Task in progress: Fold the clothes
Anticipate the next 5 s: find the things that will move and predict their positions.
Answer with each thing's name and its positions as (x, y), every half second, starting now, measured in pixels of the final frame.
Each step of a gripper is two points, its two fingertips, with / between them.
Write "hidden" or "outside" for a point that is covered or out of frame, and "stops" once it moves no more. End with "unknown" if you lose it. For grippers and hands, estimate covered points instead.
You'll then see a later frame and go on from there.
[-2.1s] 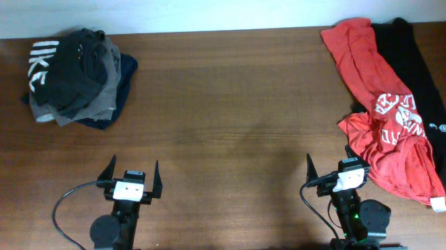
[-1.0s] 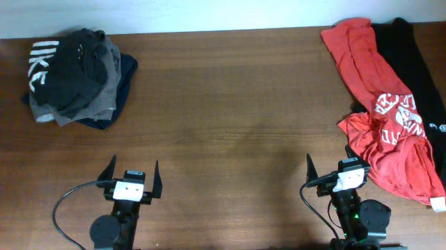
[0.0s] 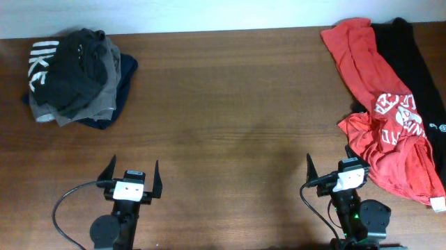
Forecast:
red soccer T-shirt: (385, 115) (385, 115) (385, 115) (385, 115) (385, 115) (385, 115) (385, 115) (385, 115) (381, 109) (350, 107) (290, 117)
robot's left gripper: (115, 157)/(154, 162) (120, 153)/(159, 161) (124, 147)/(162, 156) (135, 100)/(170, 110) (176, 89)/(203, 98) (178, 92)/(205, 101) (178, 92)/(203, 100) (178, 92)/(203, 100) (179, 92)/(201, 99) (142, 57)/(164, 61) (86, 63)/(110, 61)
robot's right gripper: (309, 155)/(346, 147) (312, 149)/(351, 139) (319, 147)/(363, 134) (323, 112)/(362, 103) (336, 91)/(367, 102) (366, 115)/(388, 132) (344, 118)/(361, 127) (346, 120)/(357, 125) (350, 127)/(350, 127) (270, 91)/(270, 91) (156, 137)/(156, 137)

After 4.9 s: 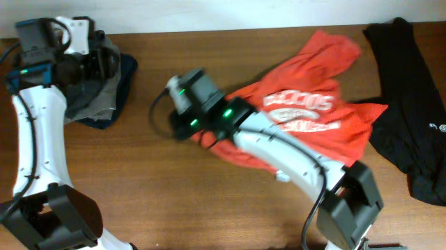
red soccer T-shirt: (298, 113) (266, 127) (265, 127) (265, 127) (265, 127) (253, 125) (233, 121) (204, 118) stops
robot's left gripper: (93, 60)/(116, 59) (88, 68)/(111, 66) (143, 70)/(165, 74) (185, 97)/(202, 105) (200, 115)/(207, 121) (203, 127)/(203, 127) (153, 92)/(153, 92) (136, 85)/(152, 85) (229, 98)/(243, 108) (260, 142)/(272, 155) (266, 152)/(277, 161)
robot's right gripper: (168, 124)/(168, 124) (158, 142)/(181, 128) (268, 70)/(299, 69) (299, 87)/(328, 91) (297, 87)/(326, 91) (297, 86)/(326, 90) (297, 84)/(325, 88) (297, 84)/(325, 88) (319, 78)/(347, 86) (329, 77)/(357, 86) (329, 76)/(356, 85)

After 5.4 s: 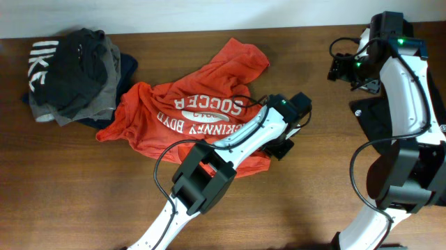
red soccer T-shirt: (203, 118) (192, 110) (195, 94) (197, 88) (199, 82) (200, 78) (201, 82) (211, 85) (229, 87) (230, 117) (238, 135)
robot's left gripper: (270, 153)/(270, 153) (239, 105)/(239, 105) (202, 52)/(202, 52) (180, 41)/(180, 41) outside outside outside outside (160, 16)/(160, 16) (100, 69)/(100, 69) (128, 56)/(128, 56)
robot's right gripper: (329, 76)/(356, 85) (332, 68)/(357, 79) (300, 65)/(324, 72) (274, 81)/(293, 88) (258, 96)/(274, 100) (246, 107)/(260, 103) (209, 113)/(227, 104) (235, 107)/(235, 107) (319, 88)/(319, 88) (372, 122)/(372, 122) (359, 107)/(359, 107)

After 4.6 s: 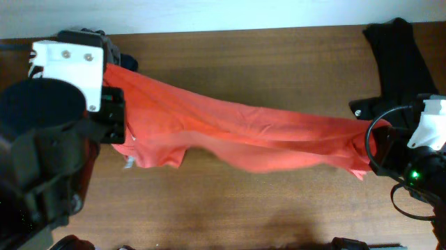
red soccer T-shirt: (226, 126) (240, 138) (256, 125) (258, 122) (257, 115) stops
robot's left gripper: (99, 74)/(99, 74) (137, 53)/(137, 53) (177, 60)/(177, 60) (169, 57)/(169, 57) (157, 54)/(187, 58) (190, 69)/(209, 81) (194, 84)/(204, 91) (195, 80)/(195, 80) (193, 60)/(193, 60) stops
robot's right gripper: (375, 126)/(375, 126) (352, 102)/(353, 102) (326, 86)/(327, 86) (319, 59)/(319, 59) (309, 67)/(330, 73) (306, 76)/(328, 82) (306, 76)/(328, 82) (304, 76)/(325, 82) (303, 90)/(316, 93) (309, 95)/(322, 98) (318, 88)/(331, 92)

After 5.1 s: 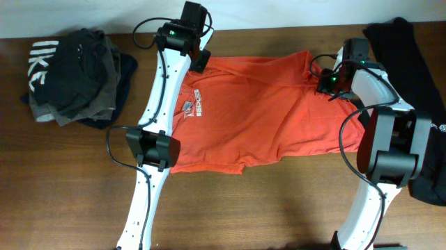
red soccer T-shirt: (256, 112) (256, 112) (256, 112) (255, 110) (253, 111) (253, 111) (253, 112) (253, 112) (253, 112) (253, 112) (251, 95)
robot's left gripper: (193, 62)/(193, 62) (193, 62)/(193, 62) (191, 60)/(191, 60) (186, 52)/(187, 52) (180, 47)/(180, 47) (180, 47)/(180, 47) (180, 47)/(180, 47) (180, 47)/(180, 47) (180, 47)/(180, 47) (180, 47)/(180, 47) (167, 20)/(167, 20)
robot's right gripper: (318, 86)/(331, 90) (320, 90)/(325, 92) (322, 92)/(323, 93) (332, 71)/(333, 71) (333, 72)/(333, 72) (333, 73)/(333, 73) (324, 67)/(339, 70) (316, 65)/(339, 66) (318, 76)/(335, 76) (325, 79)/(325, 79) (343, 47)/(344, 47)

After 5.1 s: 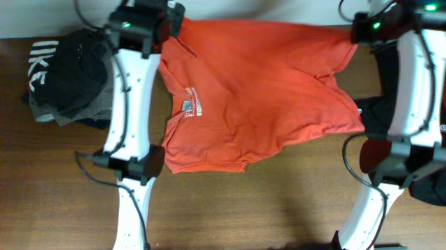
red soccer T-shirt: (250, 92) (247, 64) (230, 85) (222, 169) (252, 132) (245, 118) (242, 117) (242, 108) (237, 95) (231, 82) (230, 71)
robot's left gripper: (158, 10)/(158, 10) outside outside outside (109, 24)/(109, 24) (157, 31)/(157, 31) (162, 31)/(162, 32) (155, 20)/(155, 20) outside outside (73, 9)/(74, 9)
robot's right gripper: (353, 34)/(353, 34) (405, 17)/(405, 17) outside outside (419, 61)/(419, 61) (369, 59)/(370, 59) (351, 57)/(352, 57) (354, 62)/(354, 62) (394, 39)/(394, 39) (402, 41)/(402, 41) (416, 43)/(417, 43)

